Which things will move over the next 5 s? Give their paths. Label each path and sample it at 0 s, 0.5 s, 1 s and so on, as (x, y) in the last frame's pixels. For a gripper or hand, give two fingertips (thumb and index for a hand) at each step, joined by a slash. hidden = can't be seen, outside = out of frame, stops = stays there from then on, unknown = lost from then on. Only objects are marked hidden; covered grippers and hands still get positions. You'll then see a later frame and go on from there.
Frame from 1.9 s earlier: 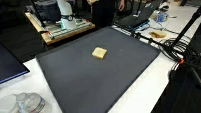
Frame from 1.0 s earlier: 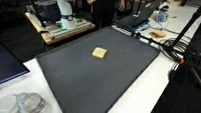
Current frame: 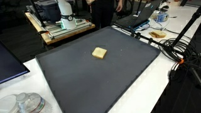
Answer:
human hand: (116, 10)/(118, 12) (111, 7)/(113, 9) (106, 4)/(108, 6) (102, 1)/(103, 3) (99, 2)/(100, 4) (97, 3)/(97, 5) (102, 10)/(103, 13) (116, 12)/(118, 14) (118, 9)/(119, 11) (114, 6)/(115, 7) (114, 5)/(114, 7)
gripper: outside outside outside outside outside (96, 1)/outside (96, 1)/outside (96, 1)/outside (105, 0)/outside outside (108, 2)/(110, 1)

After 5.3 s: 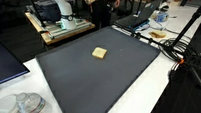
gripper: (110, 10)/(112, 9) (108, 24)/(110, 24) (111, 27)/(113, 27) (111, 27)/(114, 28) (113, 32)/(115, 33) (116, 35)/(118, 36) (116, 36)/(118, 36) (111, 39)/(113, 40) (110, 40)/(113, 40) (104, 44)/(107, 44) (99, 55)/(102, 55)

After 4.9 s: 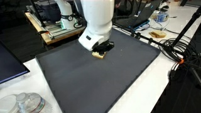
gripper: (99, 54)/(102, 53) (92, 59)/(95, 59) (88, 53)/(91, 53) (86, 45)/(89, 45) (88, 40)/(91, 40) (91, 34)/(94, 33) (93, 29)/(96, 29) (100, 25)/(103, 24) (101, 27)/(104, 27) (99, 30)/(102, 30) (96, 29)/(99, 30)

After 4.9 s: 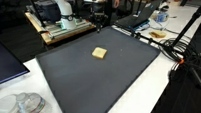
gripper: (97, 30)/(100, 30) (98, 30)/(101, 31) (100, 40)/(102, 40) (100, 42)/(102, 43) (101, 46)/(104, 46) (102, 49)/(105, 49) (103, 50)/(105, 50) stops

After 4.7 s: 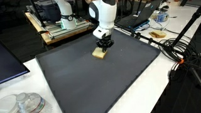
gripper: (103, 51)/(105, 51) (102, 51)/(105, 51) (100, 51)/(103, 51) (99, 49)/(102, 49) (99, 47)/(102, 47) (102, 45)/(104, 46) (104, 43)/(107, 44) (106, 43)/(108, 44) (108, 44)/(110, 45) (109, 46)/(111, 47) (109, 48)/(111, 49)

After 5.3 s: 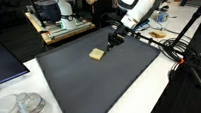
gripper: (108, 48)/(110, 49) (106, 50)/(108, 50) (103, 52)/(106, 51) (101, 53)/(104, 53) (100, 55)/(103, 54) (100, 56)/(103, 55) (100, 56)/(102, 55) (99, 54)/(101, 52) (97, 51)/(98, 49) (96, 47)/(98, 45) (93, 44)/(95, 42)

